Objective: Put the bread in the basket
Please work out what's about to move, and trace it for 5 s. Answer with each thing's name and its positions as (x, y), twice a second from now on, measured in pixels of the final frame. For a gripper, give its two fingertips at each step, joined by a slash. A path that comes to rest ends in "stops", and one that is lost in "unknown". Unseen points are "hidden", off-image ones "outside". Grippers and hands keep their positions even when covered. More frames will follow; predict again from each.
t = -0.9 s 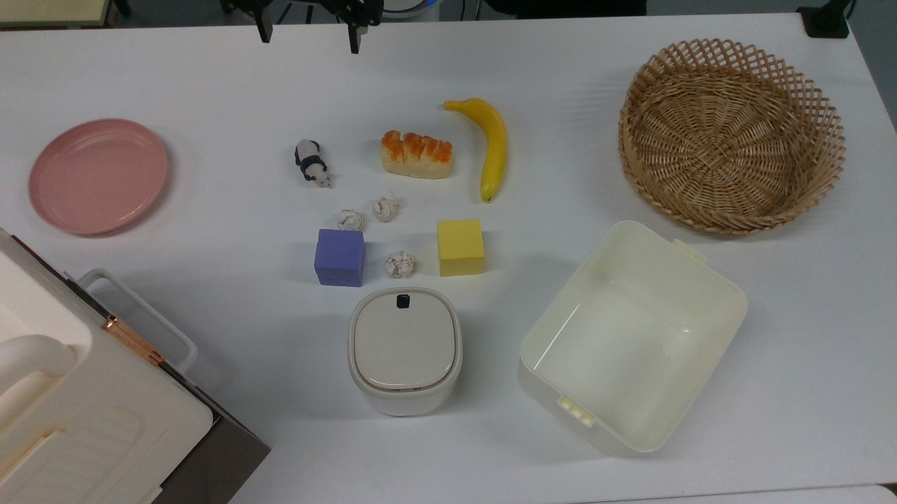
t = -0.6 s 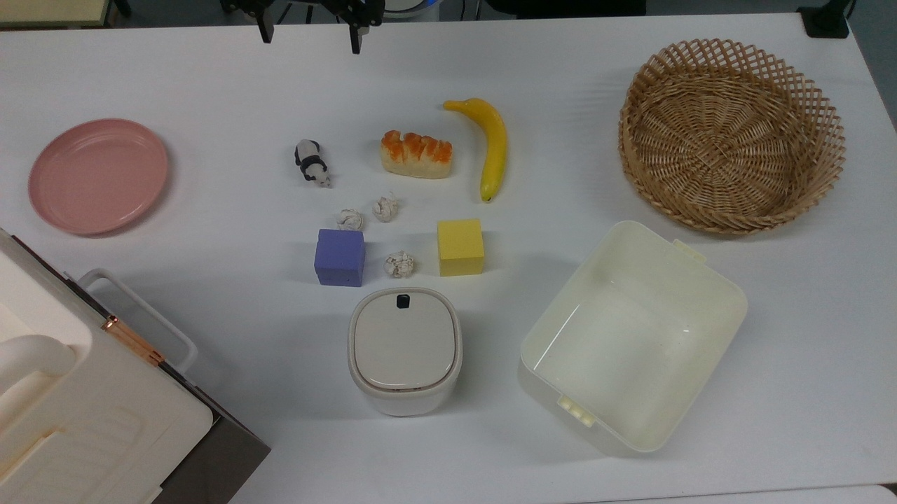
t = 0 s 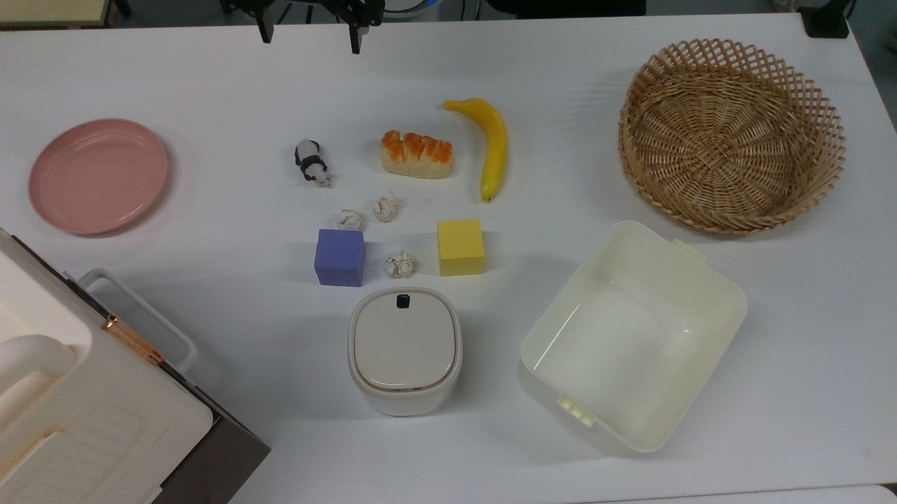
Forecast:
gripper: (272, 35)/(352, 45) (271, 35)/(352, 45) (272, 35)/(352, 45) (272, 35)/(352, 45) (276, 38)/(356, 48) (322, 51)/(401, 56) (325, 70)/(399, 53) (344, 84)/(400, 48) (395, 123)/(430, 81) (409, 151)/(429, 106) (410, 169)/(426, 127)

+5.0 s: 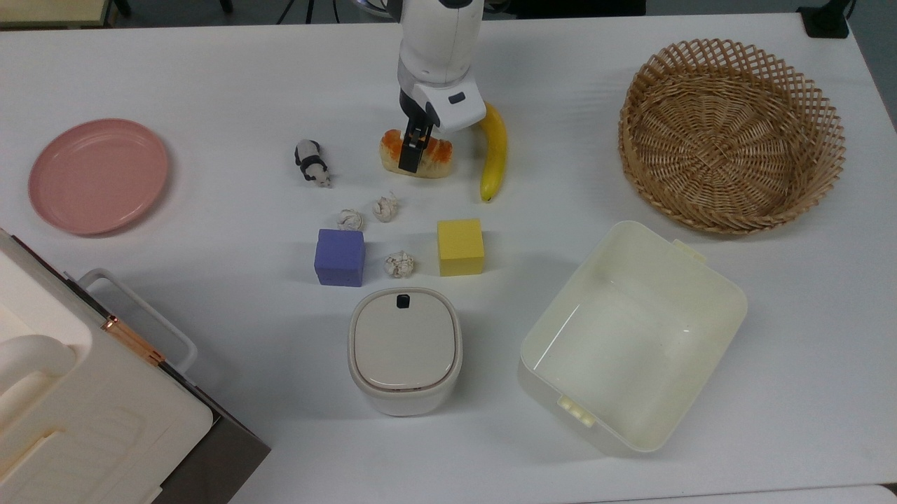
bread loaf with orange crust: (416, 154) (416, 150) (420, 146) (462, 130) (573, 104) (685, 106) (737, 129) (778, 140) stops
gripper: (410, 170)/(425, 128) (411, 165)/(418, 144) (406, 160)/(420, 141) (445, 135)/(472, 126) (555, 105)/(584, 101) (668, 106)/(698, 101) (700, 126)/(749, 113) (680, 134)/(739, 121) (548, 139)/(616, 138) (376, 73)/(453, 74) (287, 21)/(365, 27)

